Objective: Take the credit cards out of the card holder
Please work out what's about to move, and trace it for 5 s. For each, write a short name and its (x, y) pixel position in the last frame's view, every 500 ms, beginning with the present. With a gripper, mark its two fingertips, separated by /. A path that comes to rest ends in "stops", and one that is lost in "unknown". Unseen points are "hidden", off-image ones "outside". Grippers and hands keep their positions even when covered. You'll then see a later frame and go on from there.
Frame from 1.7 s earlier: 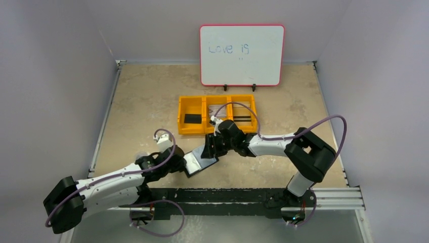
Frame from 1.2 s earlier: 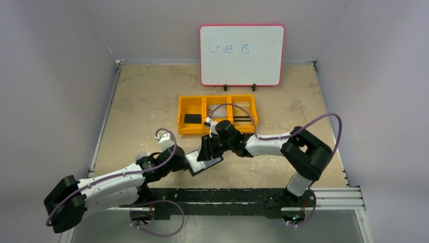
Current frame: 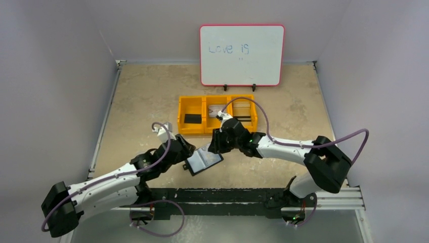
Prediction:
robot's left gripper: (188, 149)/(194, 146) (198, 148)/(203, 146) (198, 152)/(204, 149) (197, 156)/(203, 154) (197, 157)/(203, 155) (198, 157)/(203, 154) (198, 157)/(199, 156) (198, 155)/(198, 155) (197, 156)/(197, 156) (196, 159)/(198, 158) (197, 160)/(199, 159)
robot's right gripper: (209, 149)/(213, 148) (210, 154)/(213, 153) (210, 154)/(213, 153) (211, 152)/(214, 151) (211, 153)/(212, 152) (210, 156)/(210, 156) (209, 156)/(209, 156) (207, 155)/(210, 154) (206, 155)/(209, 154) stops

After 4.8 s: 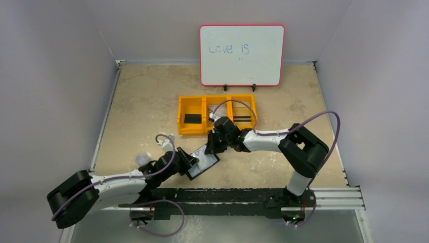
robot's left gripper: (197, 160)/(198, 159) (197, 160)/(197, 160) (196, 160)/(198, 159) (196, 160)/(197, 160) (195, 161)/(195, 161) (191, 164)/(191, 164) (191, 164)/(191, 164) (192, 163)/(192, 163) (190, 164)/(190, 164) (187, 164)/(187, 164) (193, 163)/(194, 162)

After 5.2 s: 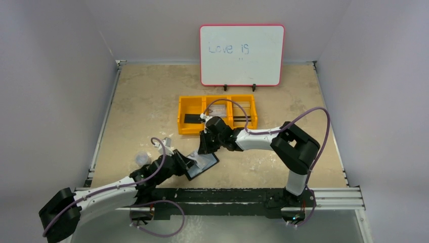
silver credit card: (200, 160) (200, 160) (197, 161) (195, 161) (194, 162) (194, 162) (194, 162) (193, 159) (188, 144) (190, 128) (197, 127)
robot's left gripper: (194, 161)/(195, 161) (192, 160)/(193, 160) (189, 159)/(190, 159) (187, 161)/(187, 161) (186, 159)/(186, 159) (189, 158)/(189, 158) (191, 159)/(192, 159) (191, 159)/(192, 159) (183, 141)/(184, 141) (187, 126)/(188, 126) (201, 127)/(201, 127)
robot's right gripper: (199, 153)/(199, 153) (198, 153)/(199, 153) (198, 153)/(199, 153) (199, 153)/(199, 153) (200, 154)/(201, 154) (198, 157)/(199, 156) (197, 157)/(197, 156) (197, 155)/(199, 155) (200, 130)/(211, 128) (218, 120)/(229, 118) (215, 124)/(217, 118)

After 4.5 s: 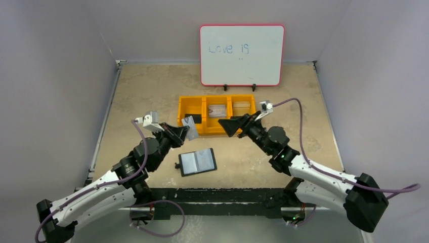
silver credit card: (190, 128) (197, 127) (203, 127) (204, 131) (206, 129) (216, 114) (216, 111) hidden hidden hidden hidden
robot's left gripper: (188, 126)/(188, 126) (201, 128)/(201, 128) (201, 125)/(201, 125) (202, 129)/(202, 129) (201, 129)/(202, 129) (188, 131)/(198, 130) (183, 136)/(195, 134) (178, 140)/(191, 136) (177, 143)/(191, 139) (170, 140)/(184, 135) (167, 141)/(181, 136)
robot's right gripper: (220, 119)/(230, 117) (214, 124)/(217, 118) (210, 131)/(210, 126) (208, 131)/(207, 130) (209, 129)/(209, 129) (216, 113)/(216, 113) (223, 113)/(223, 113) (223, 106)/(223, 106) (217, 112)/(217, 112) stops

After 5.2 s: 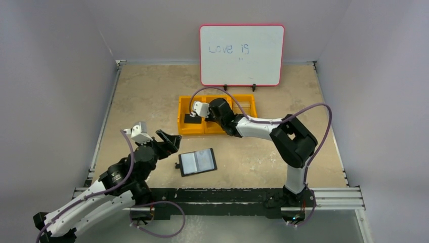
robot's left gripper: (166, 141)/(180, 136) (165, 141)/(179, 136) (164, 141)/(178, 136) (164, 141)/(178, 136) (167, 142)/(182, 137) (167, 152)/(183, 146) (169, 161)/(184, 155) (172, 165)/(182, 161) (175, 164)/(180, 162) stops
robot's right gripper: (217, 108)/(217, 108) (216, 106)/(216, 106) (217, 106)/(217, 106) (217, 108)/(218, 105) (214, 97)/(218, 93) (206, 147)/(211, 144) (202, 158)/(207, 156) (202, 159)/(208, 157) (203, 158)/(208, 157) (201, 158)/(204, 158) (192, 160)/(195, 159)

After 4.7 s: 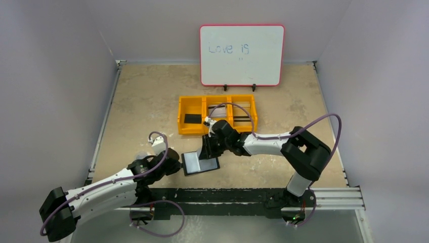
robot's left gripper: (178, 164)/(179, 163) (176, 163)/(178, 162) (171, 156)/(178, 153) (190, 149)/(197, 146) (194, 153)/(201, 150) (195, 154)/(202, 151) (194, 160)/(201, 158) (198, 160)/(203, 157) (198, 160)/(201, 158) (197, 160)/(198, 160) (196, 160)/(196, 160)
robot's right gripper: (199, 158)/(202, 157) (185, 162)/(188, 160) (195, 148)/(200, 146) (210, 156)/(214, 156) (210, 155)/(212, 155) (211, 159)/(212, 159) (212, 159)/(212, 159) stops

